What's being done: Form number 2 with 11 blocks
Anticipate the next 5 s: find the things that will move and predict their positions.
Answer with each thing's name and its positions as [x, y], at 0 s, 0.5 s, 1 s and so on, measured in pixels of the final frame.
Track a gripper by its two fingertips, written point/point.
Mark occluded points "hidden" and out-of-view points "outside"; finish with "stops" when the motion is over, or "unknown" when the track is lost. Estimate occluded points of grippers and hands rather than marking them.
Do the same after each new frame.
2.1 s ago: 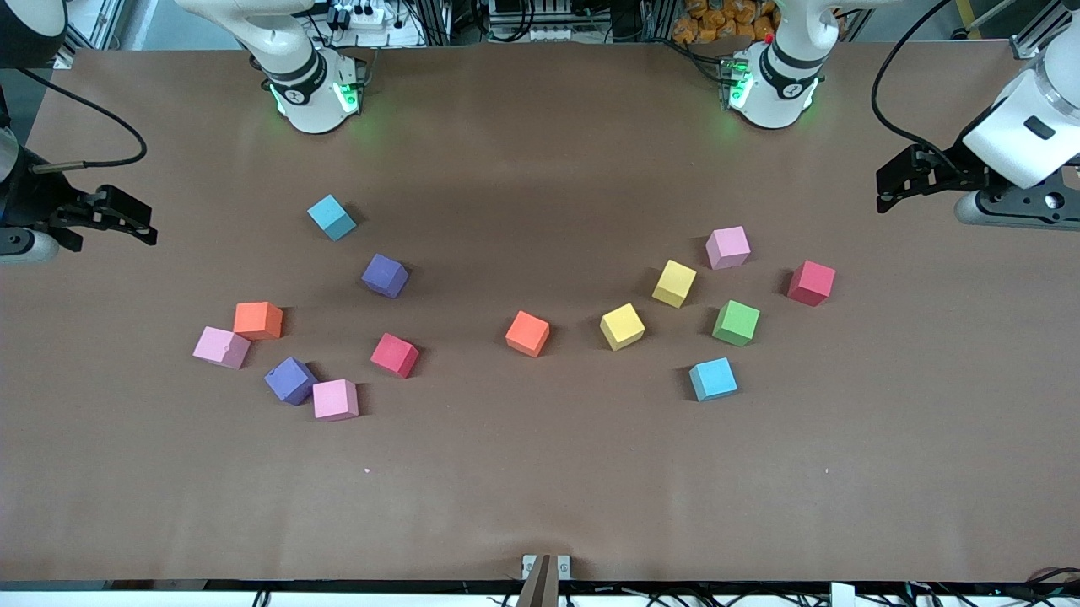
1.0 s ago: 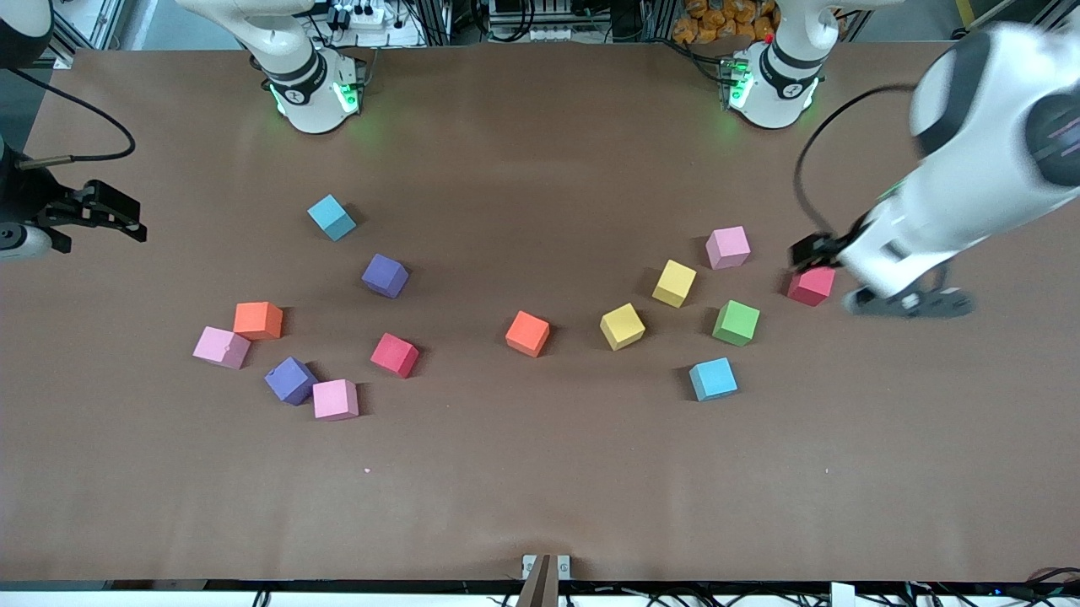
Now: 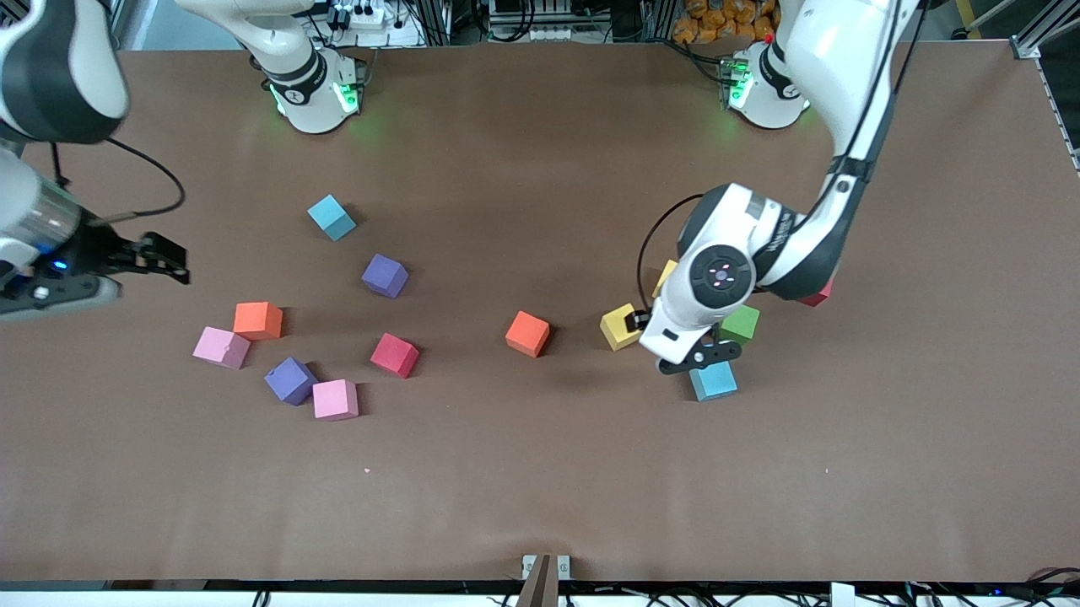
yellow cube: [623, 325] [623, 325] hidden hidden hidden hidden hidden [553, 153] [544, 152] [535, 176] [521, 177]
pink cube: [336, 400] [336, 400] [336, 400] [336, 400] [337, 401] [337, 401] [338, 400] [339, 396] [336, 371] [351, 344] hidden
robot's left gripper: [640, 327]/[687, 314] [610, 334]/[652, 316] [606, 334]/[646, 317] [606, 332]/[634, 317] [617, 340]/[637, 321] [623, 319]/[636, 294] [573, 250]/[580, 226] [545, 176]/[550, 153] [536, 159]/[539, 137] [529, 181]/[531, 158] [516, 198]/[517, 176]
robot's right gripper: [127, 293]/[190, 280] [224, 330]/[279, 312] [276, 364]/[324, 347] [298, 402]/[344, 386] [314, 415]/[358, 399] [312, 413]/[356, 398] [313, 411]/[355, 397] [326, 406]/[352, 396] [320, 380]/[347, 367] [340, 354]/[363, 333] [354, 334]/[372, 308]

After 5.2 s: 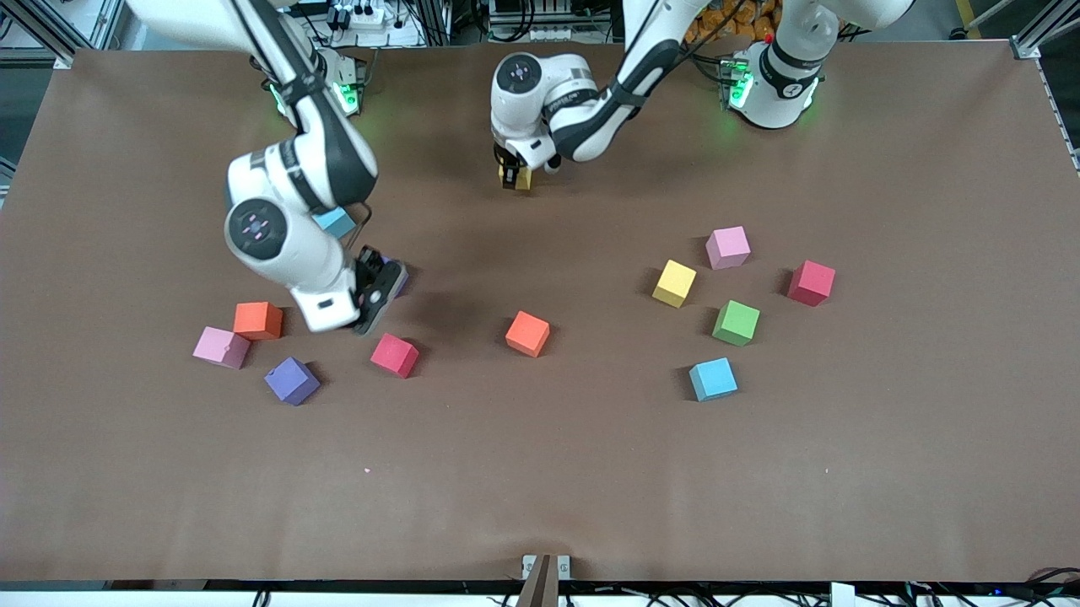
pink cube: hidden hidden [401, 234] [396, 226] [400, 214] [425, 191] [445, 178] [461, 174] [472, 173] [477, 170] [482, 165]
robot's left gripper: [509, 184]/[511, 162] [509, 183]/[511, 161] [517, 191]/[521, 155] [518, 176]/[523, 139] [555, 203]/[559, 163] [628, 266]/[635, 223] [665, 289]/[675, 247] [673, 305]/[686, 265] [668, 299]/[682, 261] [671, 295]/[681, 269] [667, 288]/[676, 261]
robot's right gripper: [365, 313]/[380, 287] [401, 262]/[411, 235] [401, 244]/[409, 218] [394, 234]/[400, 209] [393, 230]/[398, 205] [427, 205]/[429, 181] [451, 191]/[450, 169] [465, 196]/[465, 174] [477, 187]/[477, 165] [480, 184]/[481, 162] [486, 178]/[488, 157]

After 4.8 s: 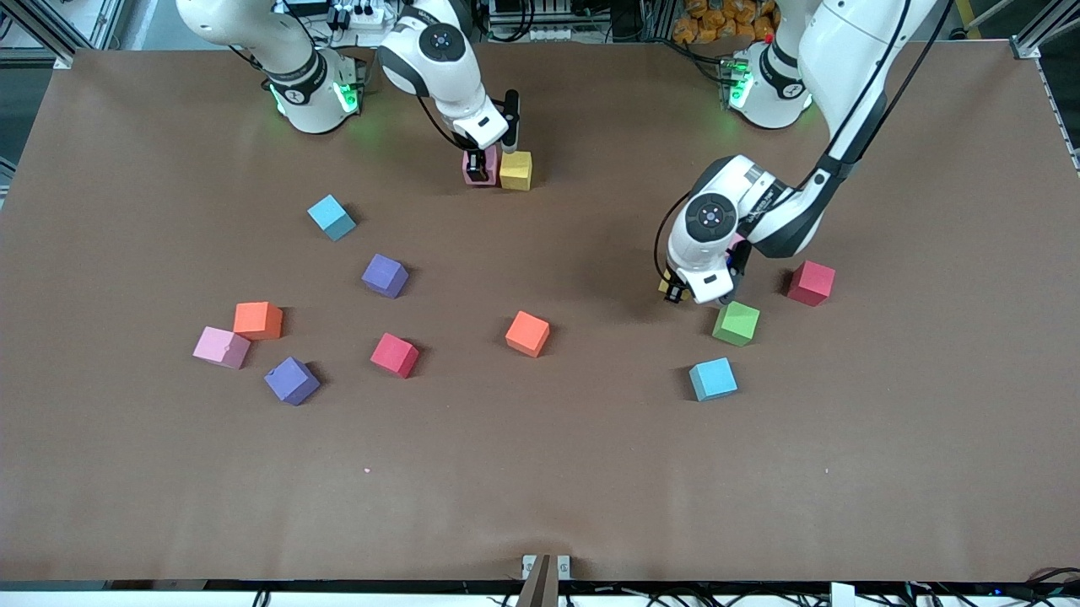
yellow cube: [677, 280] [660, 261] [655, 249] [653, 247] [646, 237] [635, 224] [624, 210] [588, 186] [562, 162] [556, 166] [552, 169]
robot's left gripper: [673, 294]/[682, 268] [654, 269]/[661, 243] [652, 260]/[656, 234] [650, 258]/[654, 232] [651, 256]/[654, 229] [633, 236]/[635, 209] [622, 222]/[624, 196] [582, 195]/[583, 169] [558, 171]/[559, 146] [553, 181]/[553, 157] [551, 180]/[552, 155]
robot's right gripper: [483, 180]/[485, 158] [490, 175]/[492, 154] [490, 175]/[491, 153] [490, 177]/[491, 152] [490, 178]/[492, 150] [484, 176]/[487, 140] [438, 172]/[449, 128] [321, 258]/[345, 214] [250, 334]/[279, 290] [230, 385]/[266, 344] [231, 400]/[267, 362]

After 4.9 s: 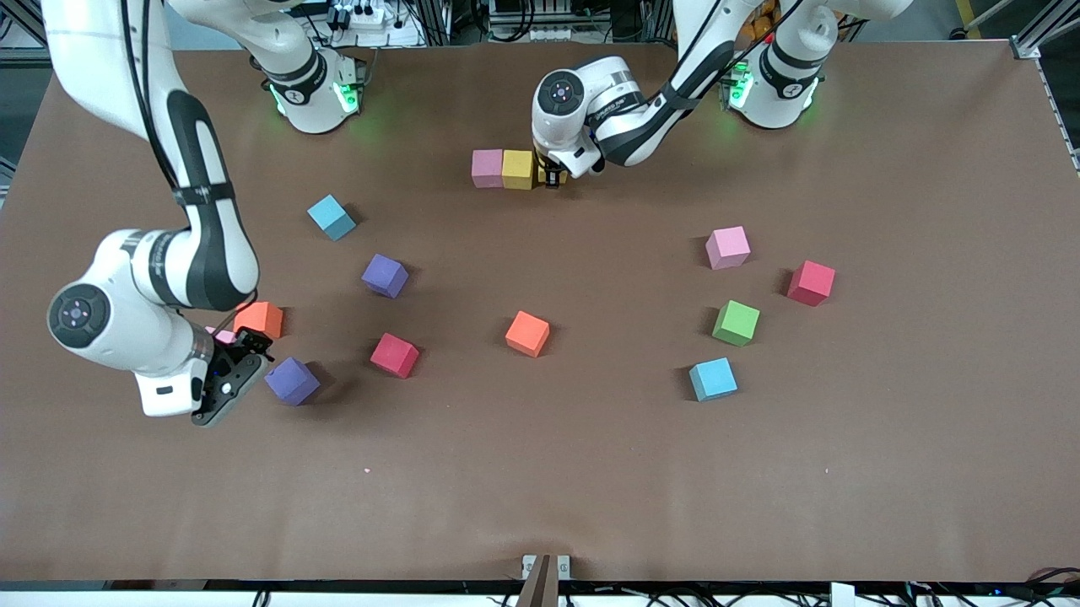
robot's left gripper: [551, 180]/[552, 155] [550, 182]/[550, 157] [547, 183]/[548, 159] [546, 190]/[547, 165] [544, 193]/[545, 162] [546, 191]/[548, 152] [550, 187]/[552, 148] [584, 235]/[588, 192] [672, 299]/[678, 255] [703, 284]/[727, 247] [714, 269]/[750, 242]
robot's right gripper: [231, 399]/[267, 360] [231, 397]/[266, 361] [260, 405]/[293, 368] [264, 402]/[296, 366] [272, 401]/[300, 366] [277, 397]/[298, 373] [278, 397]/[304, 365] [275, 401]/[304, 363] [264, 398]/[293, 362] [264, 385]/[297, 357] [269, 384]/[303, 357]

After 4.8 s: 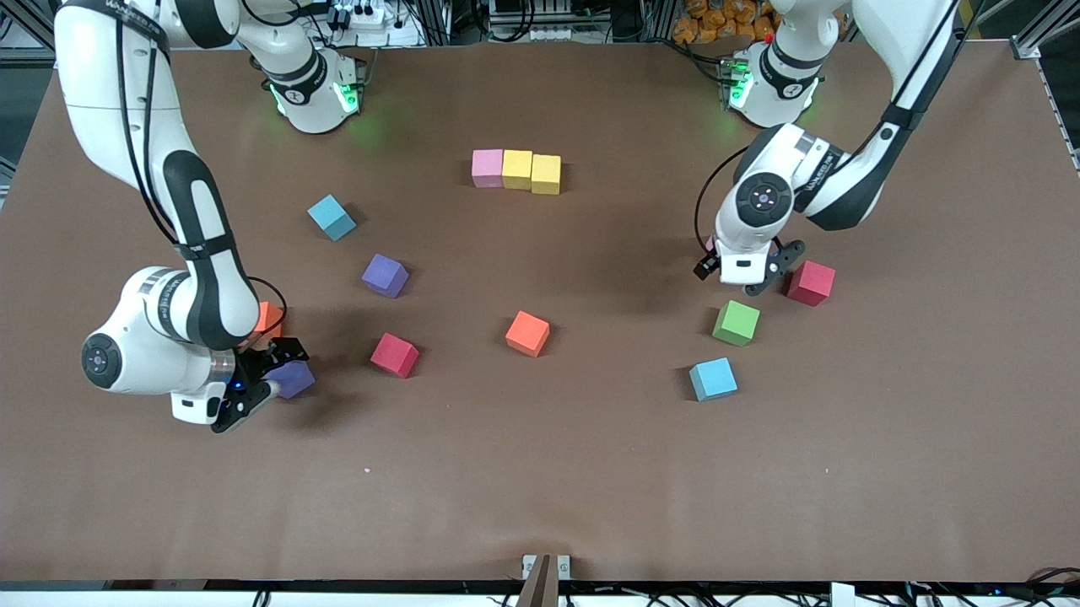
purple cube: [289, 376] [291, 376] [293, 376] [308, 373] [367, 346] [439, 311] [508, 263] [529, 239] [538, 223] [540, 217] [541, 215]
pink cube: [727, 248] [727, 248] [727, 248] [725, 249] [719, 255] [713, 264] [712, 268] [723, 279] [736, 281] stops
robot's left gripper: [709, 270]/[741, 239] [716, 267]/[754, 246] [709, 258]/[748, 243] [708, 256]/[741, 245] [704, 259]/[729, 251] [699, 270]/[724, 262] [698, 273]/[723, 265] [710, 287]/[736, 279] [727, 292]/[754, 284] [724, 288]/[751, 279] [718, 284]/[745, 275]
robot's right gripper: [270, 383]/[304, 356] [270, 382]/[304, 356] [278, 380]/[303, 361] [287, 387]/[309, 369] [350, 346]/[374, 331] [429, 304]/[455, 294] [496, 256]/[523, 255] [518, 232]/[543, 233] [529, 213]/[554, 214] stops

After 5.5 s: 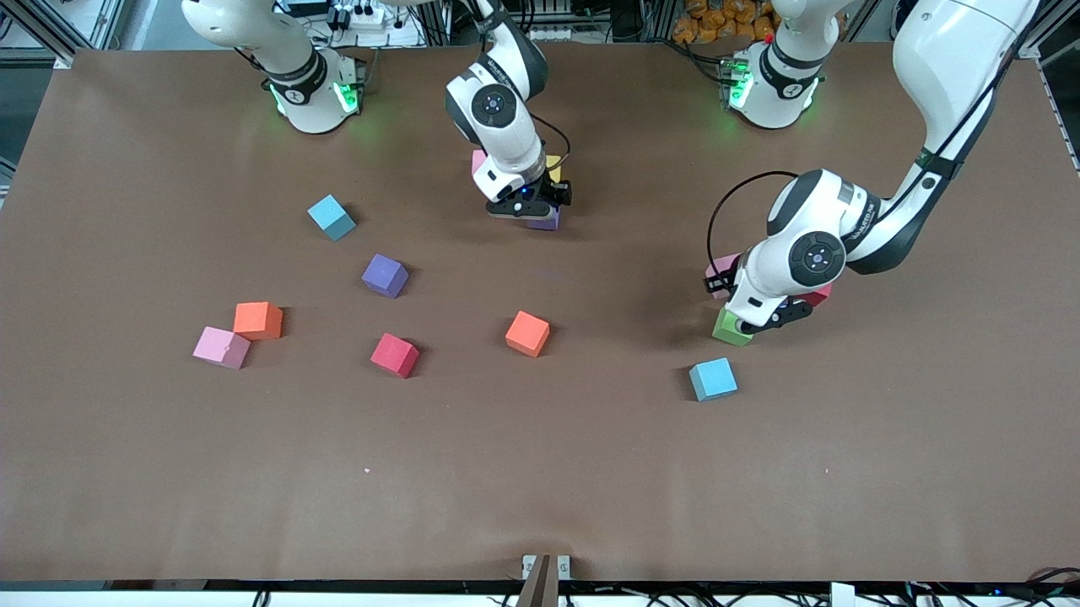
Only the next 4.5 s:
pink cube: [727, 277] [715, 273] [705, 273] [705, 273] [705, 273] [694, 273] [661, 271] hidden [548, 246] [543, 242]
robot's left gripper: [715, 284]/[741, 275] [703, 281]/[730, 273] [691, 279]/[718, 272] [691, 280]/[718, 272] [691, 279]/[718, 272] [683, 280]/[710, 273] [651, 281]/[679, 276] [594, 272]/[622, 267] [547, 243]/[573, 242] [536, 233]/[562, 233]
robot's right gripper: [532, 207]/[557, 208] [530, 203]/[554, 204] [529, 200]/[553, 201] [528, 200]/[553, 201] [522, 198]/[559, 200] [523, 197]/[562, 198] [503, 205]/[546, 206] [422, 261]/[468, 257] [340, 303]/[387, 289] [316, 338]/[363, 317]

